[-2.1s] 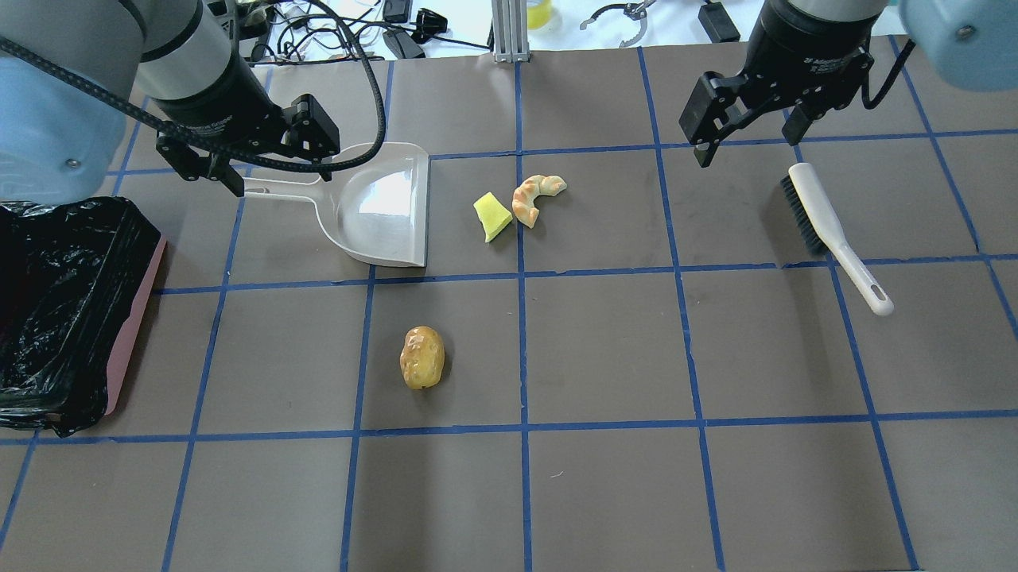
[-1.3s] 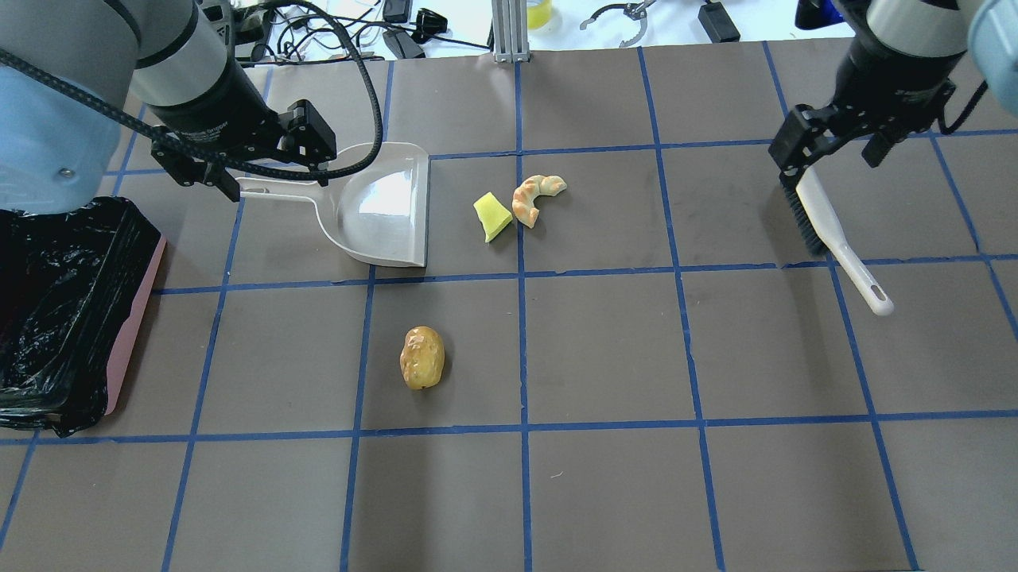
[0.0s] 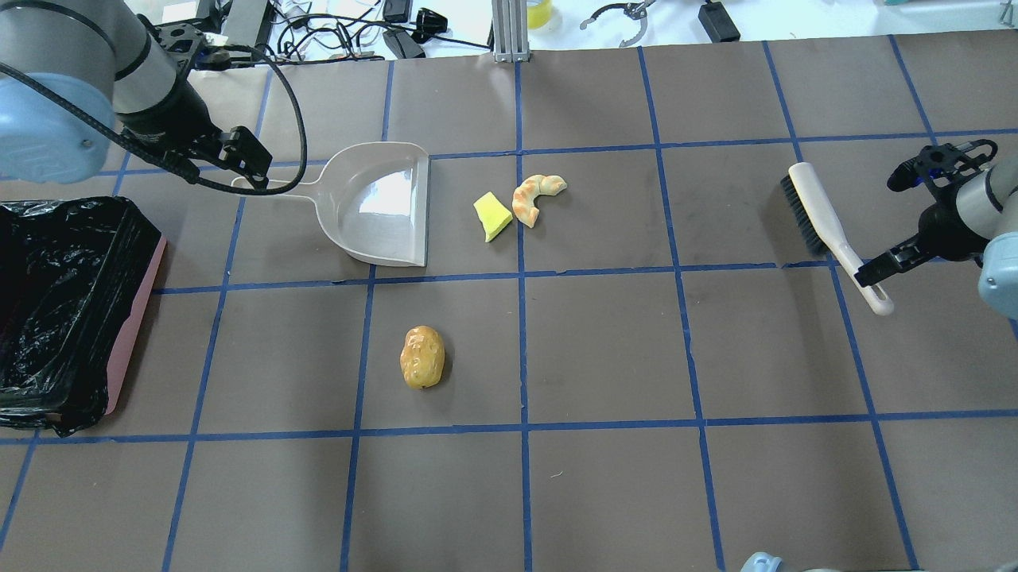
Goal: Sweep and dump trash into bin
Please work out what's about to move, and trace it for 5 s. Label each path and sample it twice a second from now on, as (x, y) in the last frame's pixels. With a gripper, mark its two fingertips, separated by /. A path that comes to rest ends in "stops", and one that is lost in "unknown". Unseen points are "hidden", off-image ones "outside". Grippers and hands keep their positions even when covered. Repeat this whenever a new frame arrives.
white hand brush with black bristles: (830, 232) (830, 232) (827, 233) (818, 234) (813, 219) (767, 198) (677, 198) (597, 215) (565, 210) (526, 209) (473, 207)
yellow sponge piece: (493, 216) (493, 216) (493, 216) (493, 216) (493, 216) (493, 216) (493, 216) (493, 216) (493, 216) (476, 215) (444, 212)
robot's left gripper: (201, 180)/(264, 188) (244, 159)/(268, 202) (275, 169)/(274, 215) (285, 183)/(283, 223) (285, 191)/(284, 208) stops
robot's right gripper: (859, 281)/(908, 258) (839, 293)/(887, 272) (841, 299)/(878, 283) (846, 294)/(866, 285) (851, 280)/(866, 274) (802, 247)/(819, 243) (673, 261)/(692, 259) (594, 270)/(612, 270) (559, 258)/(577, 258) (531, 262)/(548, 263) (470, 259)/(487, 262)

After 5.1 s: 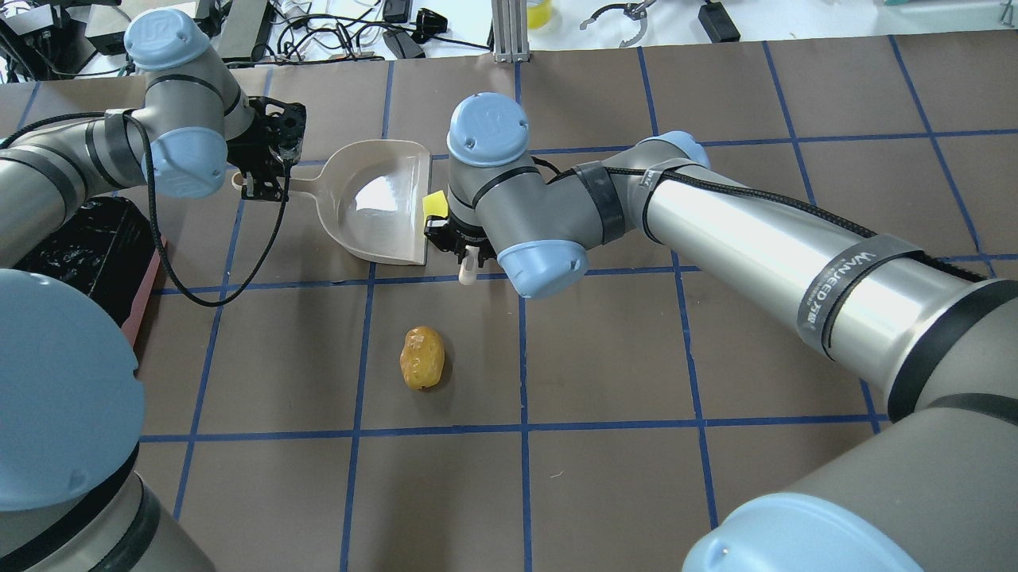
beige dustpan: (363, 199) (363, 199) (360, 197) (350, 205) (338, 268) (335, 307) (334, 334) stops
white hand brush with black bristles: (464, 207) (417, 211) (390, 217) (420, 204) (470, 243) (475, 307) (465, 373) (449, 386) (429, 386) (391, 385) (366, 383)
yellow sponge piece: (439, 211) (377, 216) (354, 216) (340, 223) (324, 285) (321, 323) (323, 351) (322, 354) (320, 353) (318, 353) hidden
curved croissant: hidden (396, 199) hidden (374, 202) (364, 260) (361, 296) (361, 321) (361, 324) (361, 321) (359, 319) hidden
robot's left gripper: (287, 184)/(285, 201) (287, 184)/(285, 201) (286, 183)/(284, 200) (275, 184)/(272, 201) (249, 241)/(244, 260) (251, 305)/(247, 324) (249, 318)/(245, 337) stops
robot's right gripper: (461, 260)/(478, 263) (401, 265)/(417, 270) (359, 271)/(376, 277) (406, 266)/(424, 270) (463, 290)/(483, 295) (479, 389)/(501, 395) (436, 434)/(457, 439) (425, 450)/(445, 454) (402, 446)/(421, 450) (349, 443)/(368, 450) (296, 446)/(316, 453)

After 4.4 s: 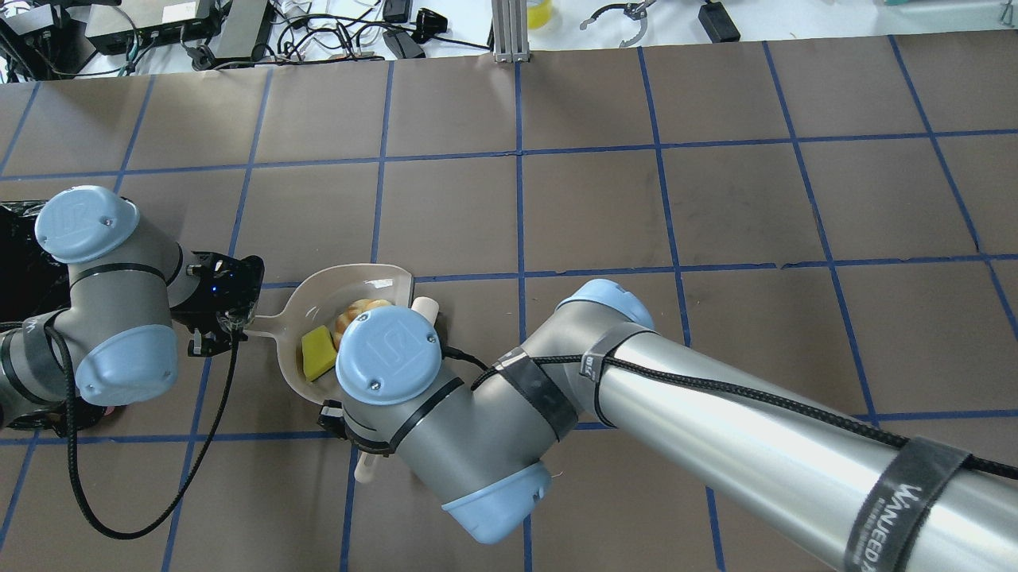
beige dustpan: (336, 335) (335, 334) (334, 332) (323, 314) (300, 274) (161, 230) (16, 286) hidden hidden hidden hidden
white hand brush with black bristles: (398, 386) (373, 384) (350, 381) (397, 352) (462, 297) (616, 204) (735, 168) (827, 165) (840, 179) (837, 187) (835, 191)
yellow sponge piece: (318, 353) hidden hidden hidden (283, 302) (148, 267) (2, 324) hidden hidden hidden (42, 343)
curved croissant: (359, 319) hidden hidden hidden (316, 257) (174, 212) (13, 264) hidden hidden (49, 293) (49, 289)
golden brown potato: hidden hidden (345, 306) (331, 290) (297, 249) (181, 191) hidden hidden hidden (69, 335) (70, 335)
robot's left gripper: (249, 319)/(245, 339) (249, 318)/(245, 338) (247, 315)/(243, 335) (245, 308)/(241, 328) (212, 277)/(211, 297) (65, 239)/(62, 262) outside outside outside outside outside
robot's right gripper: (365, 445)/(384, 450) (301, 444)/(320, 452) (313, 442)/(333, 448) (340, 434)/(360, 439) (449, 363)/(470, 365) (608, 261)/(628, 262) (745, 222)/(763, 222) (841, 216)/(860, 216) (853, 230)/(872, 229) (848, 241)/(866, 240) (846, 242)/(864, 242)

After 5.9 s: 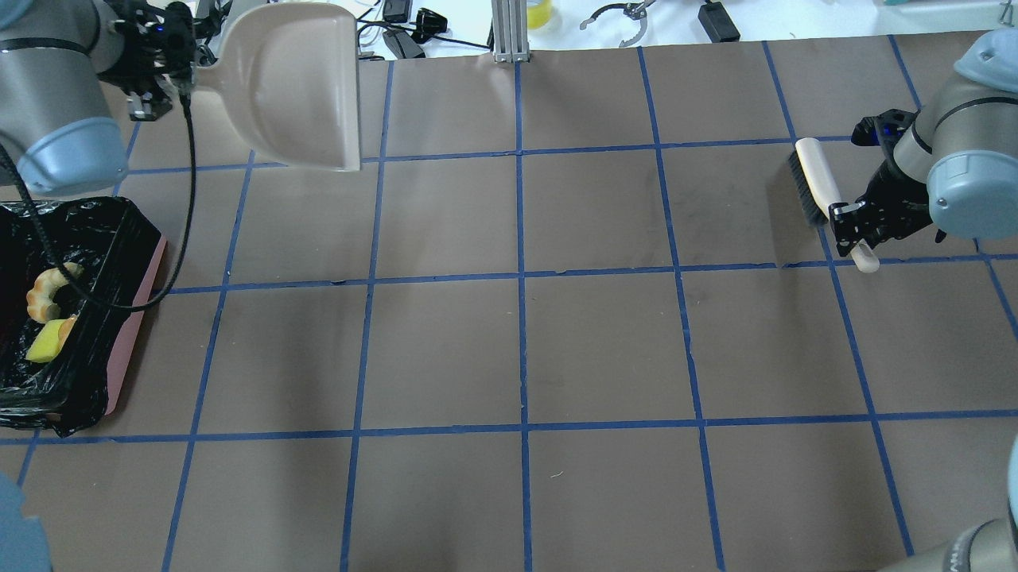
beige dustpan: (278, 84) (319, 137) (358, 189) (363, 198) stops
robot's left gripper: (180, 71)/(182, 95) (266, 152)/(266, 171) (279, 183)/(277, 200) (285, 191)/(283, 207) (285, 162)/(285, 199) (263, 159)/(286, 209) (195, 201)/(266, 223) (211, 212)/(297, 211) (247, 190)/(330, 182) (238, 185)/(320, 177) (224, 184)/(307, 178)
robot's right gripper: (840, 253)/(858, 253) (836, 255)/(862, 254) (830, 256)/(870, 254) (827, 260)/(869, 258) (821, 271)/(867, 269) (816, 272)/(864, 272) (809, 270)/(857, 272) (803, 270)/(851, 274) (805, 262)/(856, 266) (833, 224)/(894, 228) (800, 157)/(874, 156)

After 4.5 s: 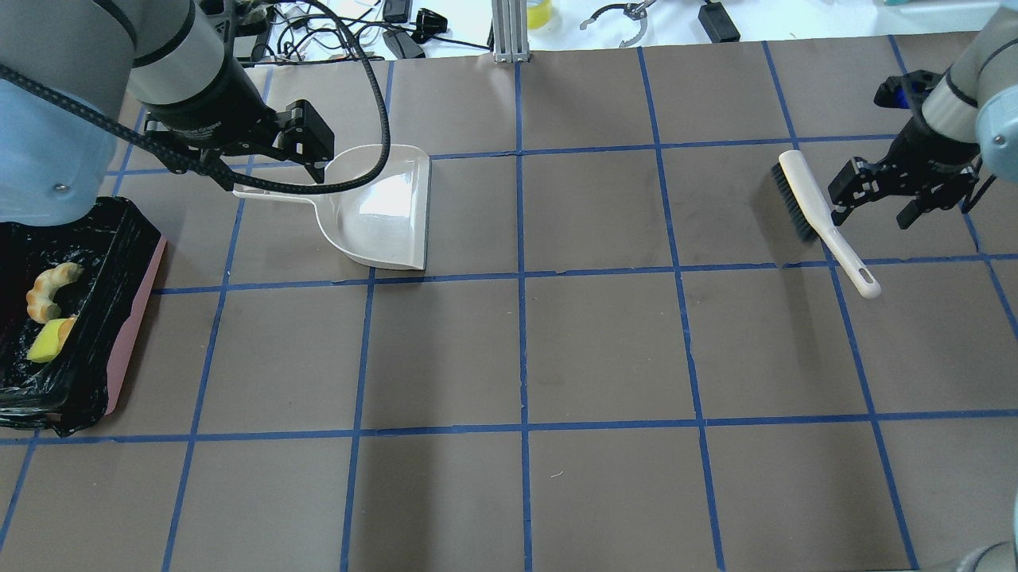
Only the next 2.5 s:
robot's right gripper: (834, 222)/(895, 226) (797, 156)/(871, 154) (723, 147)/(808, 142) (705, 183)/(794, 177) (698, 163)/(785, 151) (698, 153)/(784, 142)

